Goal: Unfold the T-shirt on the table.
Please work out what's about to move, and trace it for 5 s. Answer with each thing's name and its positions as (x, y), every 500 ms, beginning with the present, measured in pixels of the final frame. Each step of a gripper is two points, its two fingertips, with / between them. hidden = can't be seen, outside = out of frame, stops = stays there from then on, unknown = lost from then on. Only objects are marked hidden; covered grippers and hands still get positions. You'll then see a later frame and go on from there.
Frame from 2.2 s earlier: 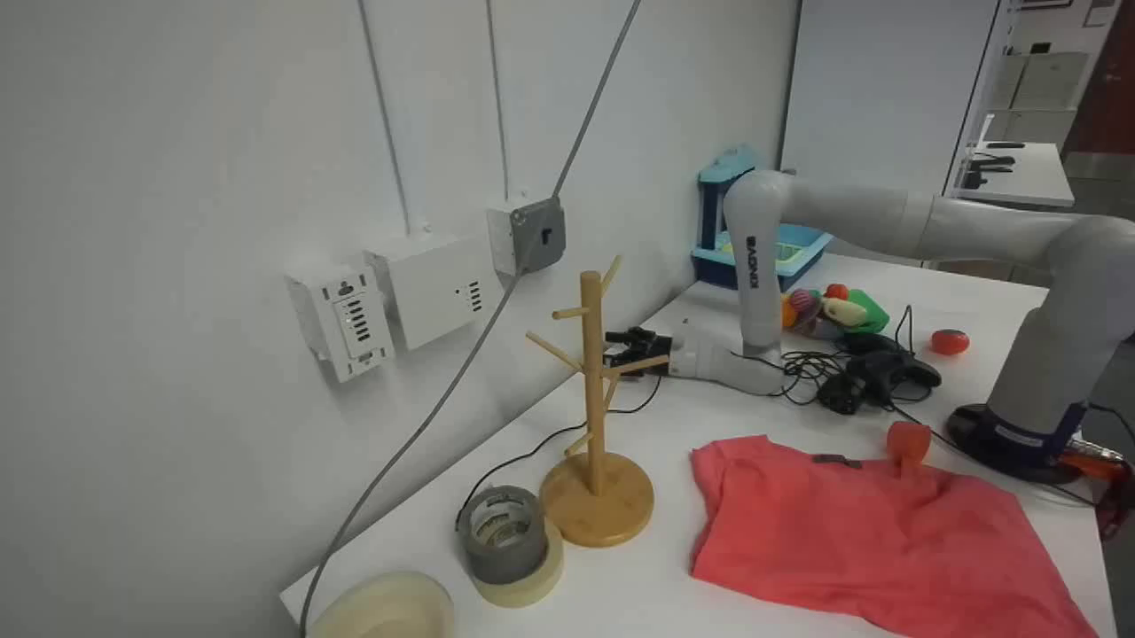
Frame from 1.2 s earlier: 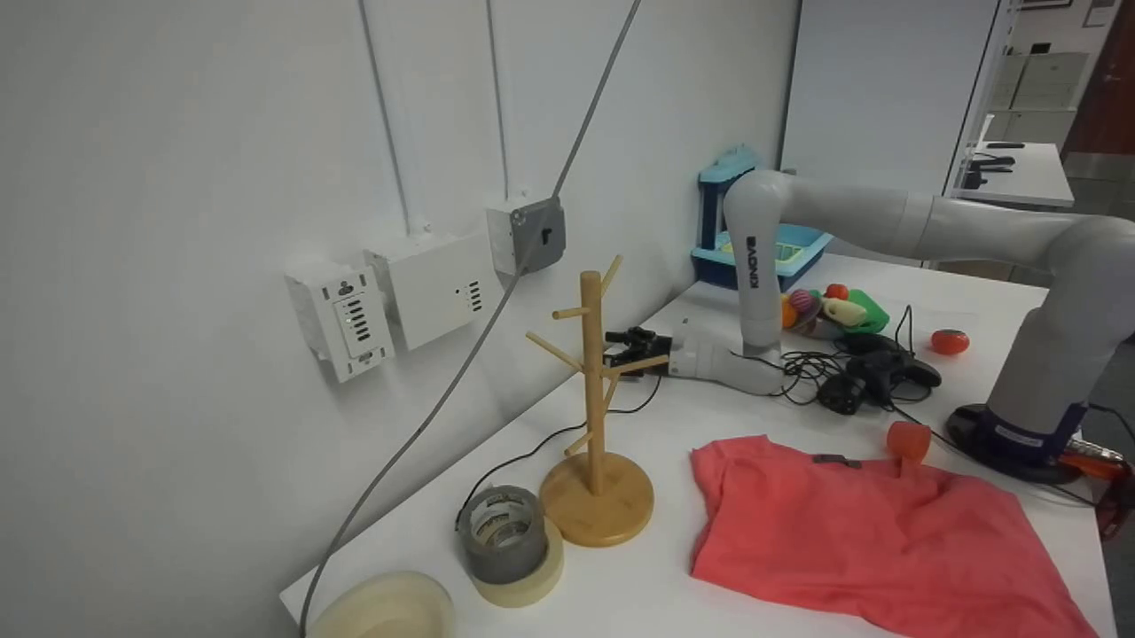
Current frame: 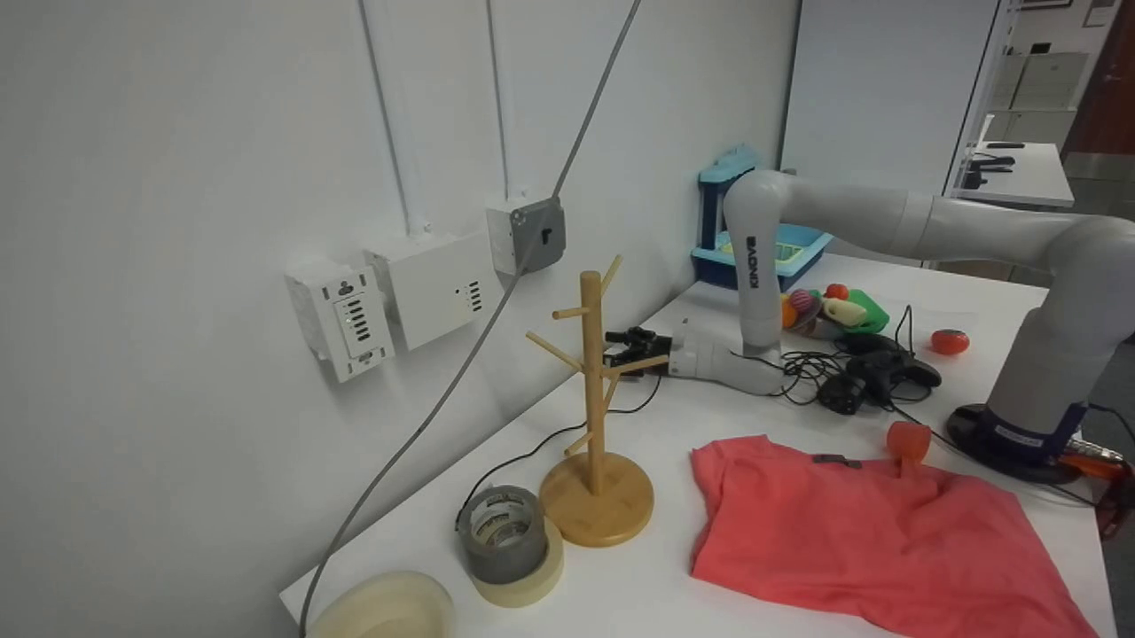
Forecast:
gripper: outside outside outside outside outside outside outside/(1108, 472) outside/(1106, 493) (1099, 480)/(1037, 500) (1095, 483)/(1033, 503) (1081, 478)/(1038, 508)

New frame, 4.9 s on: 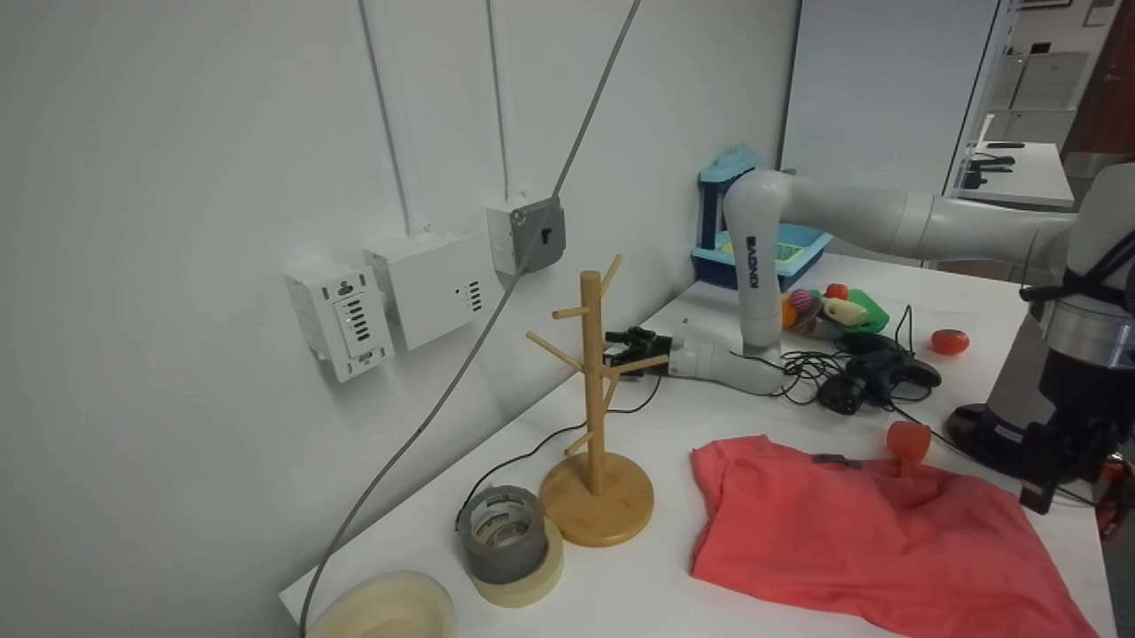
red T-shirt: (880, 542) (880, 542) (880, 542) (880, 542) (880, 542) (880, 542) (883, 541) (896, 535) (927, 521) stops
small orange cup: (908, 443) (908, 443) (908, 443) (908, 443) (908, 443) (908, 443) (907, 442) (899, 435) (880, 424) stops
gripper: (1083, 478)/(1036, 507) (1070, 474)/(1032, 508) (1055, 467)/(1025, 505) (1019, 469)/(998, 509) (1009, 483)/(994, 521) (992, 487)/(980, 520) (983, 494)/(979, 505) (985, 474)/(984, 478) (1016, 436)/(1016, 440) (1032, 439)/(1033, 450) (1042, 431)/(1048, 473)

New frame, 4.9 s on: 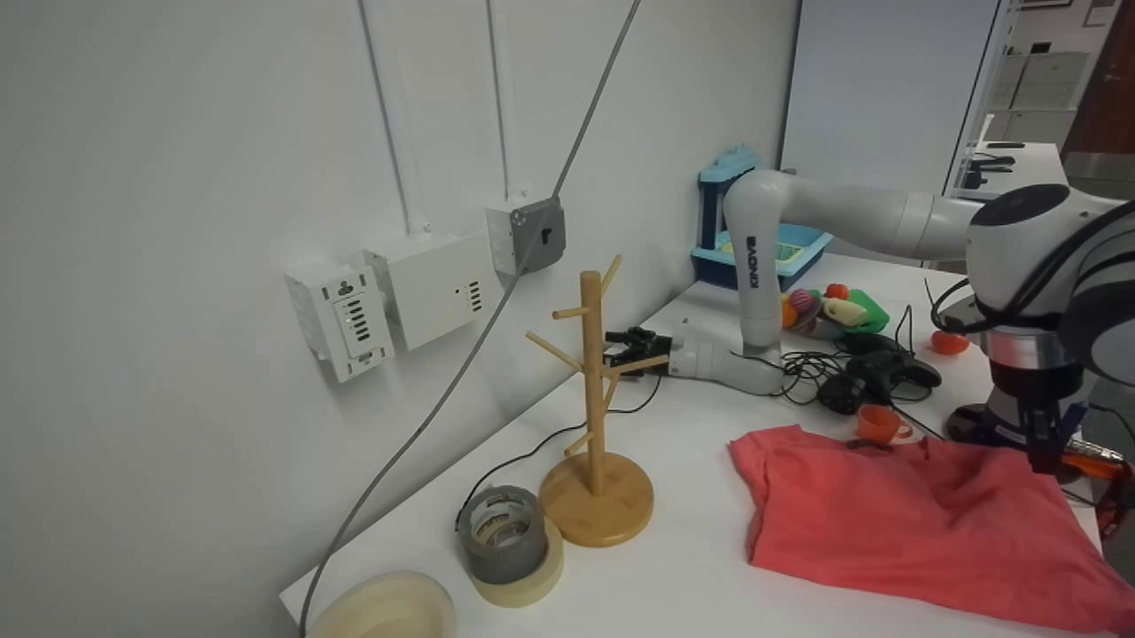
red T-shirt: (929, 528) (929, 528) (929, 528) (929, 528) (929, 528) (929, 528) (931, 529) (930, 532) (912, 540) (911, 546) (915, 554)
gripper: (1041, 434)/(1045, 469) (1035, 428)/(1043, 482) (1003, 440)/(1003, 486) (996, 452)/(994, 477) (991, 461)/(991, 462) (994, 460)/(994, 460) (1029, 475)/(1029, 476) (1082, 551)/(1082, 552) outside outside outside

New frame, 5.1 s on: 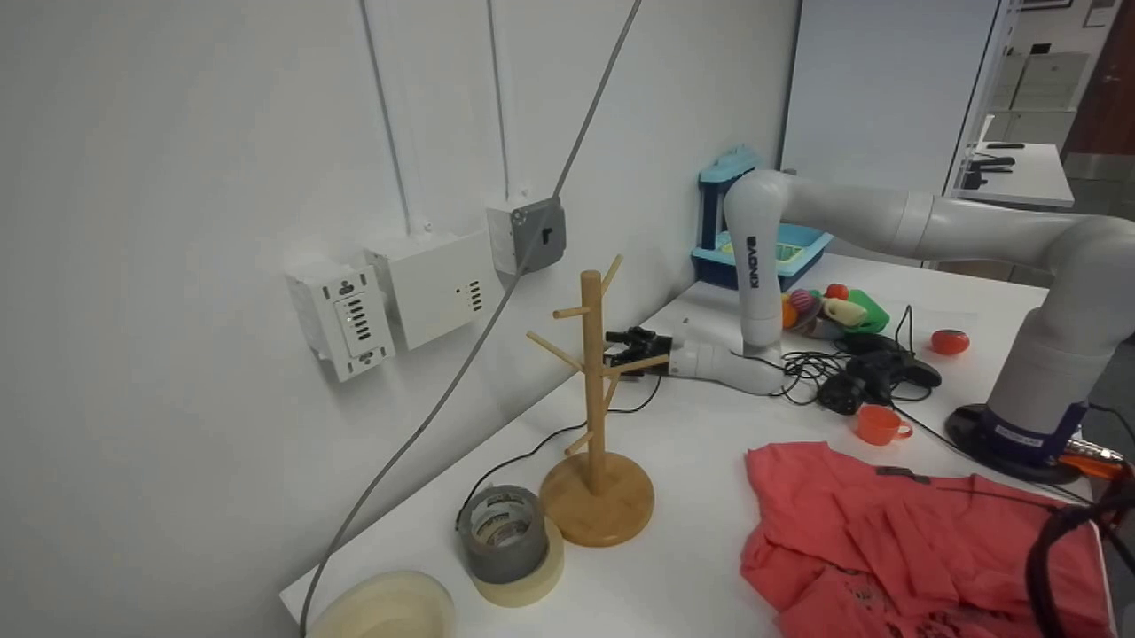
red T-shirt: (915, 555) (915, 555) (915, 555) (915, 555) (914, 554) (908, 553) (880, 553) (862, 553) stops
gripper: outside outside outside outside outside (893, 615)/outside (860, 626)/outside (824, 594)/outside (819, 592)/outside (811, 605)/(804, 626) (785, 621)/(784, 624)

